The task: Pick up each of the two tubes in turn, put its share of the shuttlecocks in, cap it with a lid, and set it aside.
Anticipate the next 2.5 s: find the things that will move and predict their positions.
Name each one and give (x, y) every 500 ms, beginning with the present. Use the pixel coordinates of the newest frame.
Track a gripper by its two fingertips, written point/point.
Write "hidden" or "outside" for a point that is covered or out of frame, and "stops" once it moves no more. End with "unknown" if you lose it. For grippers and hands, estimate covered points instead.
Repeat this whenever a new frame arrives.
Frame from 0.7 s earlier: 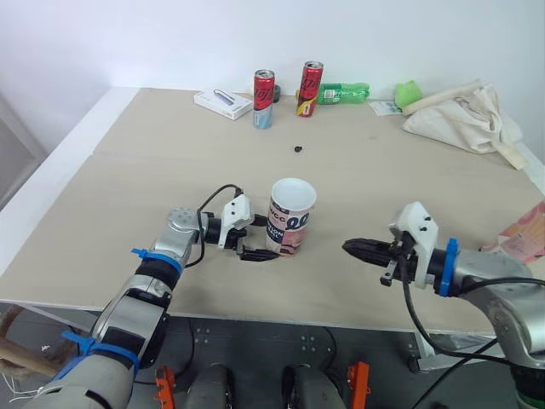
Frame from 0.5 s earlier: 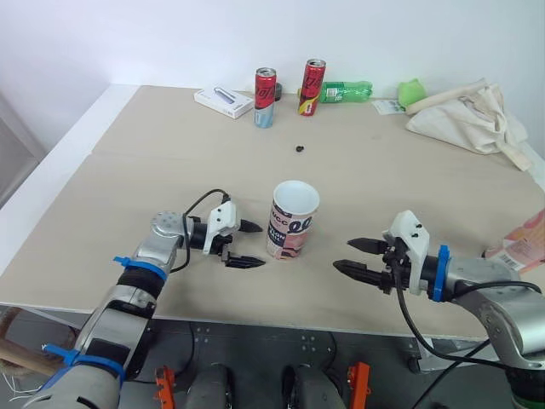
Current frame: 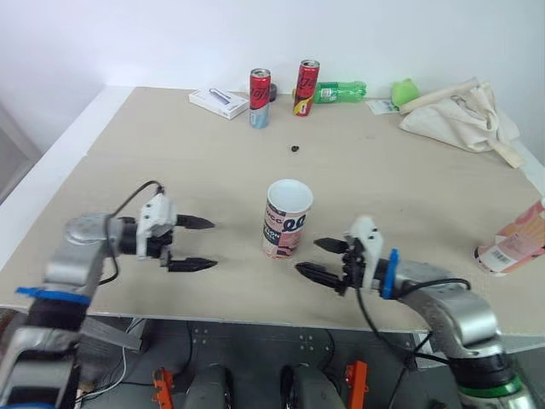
pink patterned shuttlecock tube: (289, 219) (276, 219) (337, 196) (397, 172) (436, 180) (437, 184)
left gripper: (215, 225)/(218, 262) (218, 237)/(222, 277) (224, 230)/(231, 268) (230, 223)/(240, 259) (234, 210)/(250, 241) (244, 210)/(259, 242)
right gripper: (313, 241)/(295, 266) (280, 225)/(266, 250) (342, 205)/(320, 218) (405, 185)/(375, 186) (440, 195)/(408, 191) (436, 201)/(404, 198)

